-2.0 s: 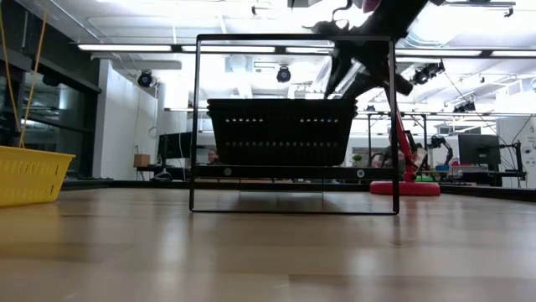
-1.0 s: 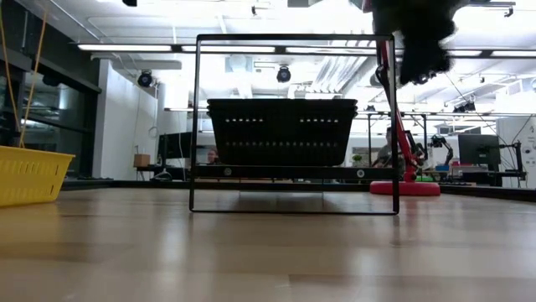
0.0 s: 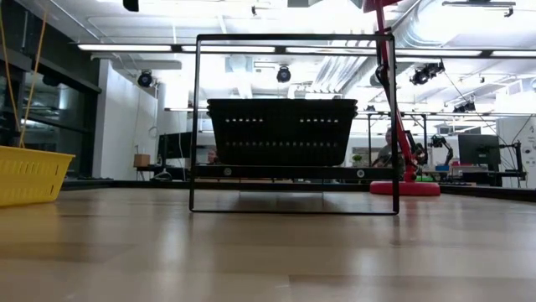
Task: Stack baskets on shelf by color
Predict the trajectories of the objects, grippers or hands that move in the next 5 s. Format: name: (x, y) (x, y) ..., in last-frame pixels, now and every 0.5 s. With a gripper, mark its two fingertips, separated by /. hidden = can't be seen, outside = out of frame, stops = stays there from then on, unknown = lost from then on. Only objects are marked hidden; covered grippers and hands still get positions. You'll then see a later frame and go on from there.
yellow plastic basket: hidden hidden hidden (257, 30) (264, 52) (274, 89) (283, 118) hidden hidden hidden hidden
robot's right gripper: outside outside outside (327, 23)/(327, 23) (287, 86)/(287, 86) (305, 106)/(305, 106) (312, 122)/(312, 122) (311, 140)/(311, 140) (307, 140)/(317, 141) (302, 112)/(319, 114) (341, 68)/(346, 82)

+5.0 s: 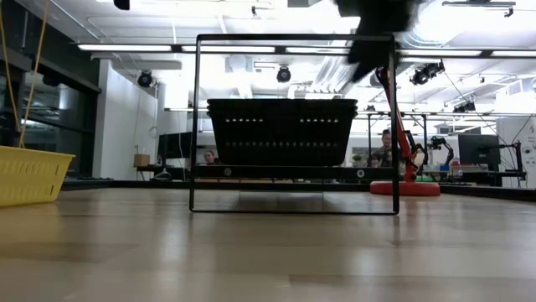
yellow plastic basket: (25, 176) (25, 176) (25, 176) (25, 176) (25, 176) (25, 176) (25, 176) (25, 176) (56, 156) (133, 107) (209, 58)
robot's left gripper: outside outside outside outside outside (81, 59)/(61, 41) (35, 139)/(13, 132) (41, 159)/(20, 159) (27, 182)/(16, 184) (111, 113)/(111, 113) (184, 66)/(184, 66)
robot's right gripper: (341, 68)/(346, 82) outside/(371, 2) outside outside outside (407, 1)/(407, 1) (407, 1)/(407, 1) (407, 2)/(407, 2) (408, 5)/(408, 5) (407, 4)/(407, 4) (402, 1)/(402, 1)

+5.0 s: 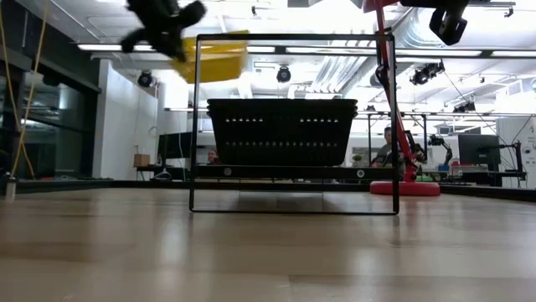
robot's left gripper: (184, 66)/(184, 66) (258, 101)/(258, 101) (251, 121)/(251, 121) (250, 128)/(250, 128) (251, 136)/(251, 136) (246, 125)/(257, 121) (228, 118)/(237, 116) (236, 141)/(237, 141) (241, 149)/(241, 149) (247, 149)/(247, 149) (227, 102)/(227, 102)

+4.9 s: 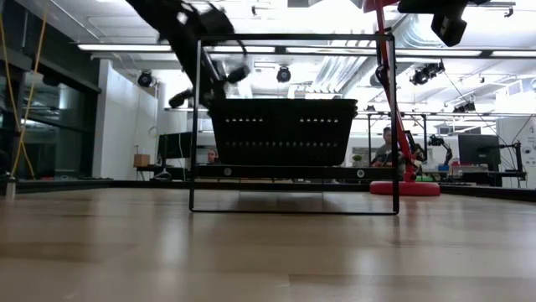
robot's left gripper: (228, 123)/(228, 123) outside outside outside outside outside outside outside outside outside outside
robot's right gripper: (399, 8)/(399, 8) (395, 1)/(395, 1) outside outside outside outside outside outside outside outside outside

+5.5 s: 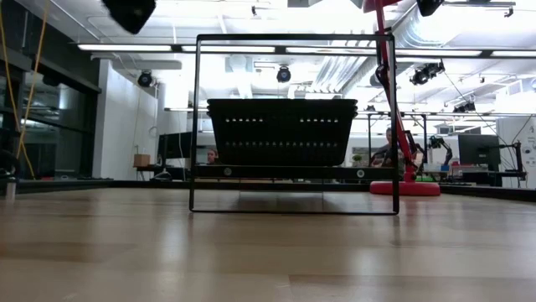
yellow plastic basket: hidden hidden hidden hidden (98, 31) (213, 70) (281, 93) hidden hidden hidden hidden
robot's left gripper: outside outside outside outside outside (216, 47)/(217, 47) (260, 110)/(260, 110) (256, 124)/(256, 124) (257, 124)/(259, 124) (253, 115)/(267, 106) (262, 36)/(264, 33)
robot's right gripper: outside outside outside outside outside outside (393, 6)/(393, 6) (392, 9)/(392, 9) (392, 9)/(392, 9) (392, 8)/(392, 8) outside

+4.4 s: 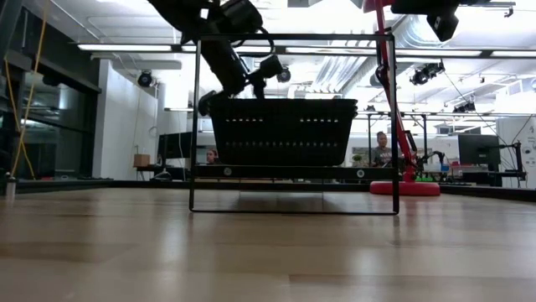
robot's left gripper: (254, 122)/(267, 115) (256, 59)/(263, 52) outside outside (149, 18)/(149, 18) (146, 45)/(146, 45) (148, 69)/(148, 69) (148, 71)/(148, 71) (148, 71)/(148, 71) (143, 76)/(143, 75) (134, 65)/(134, 65)
robot's right gripper: (392, 8)/(392, 8) (391, 0)/(391, 0) outside outside outside outside outside outside outside (432, 69)/(432, 69) (421, 78)/(421, 78)

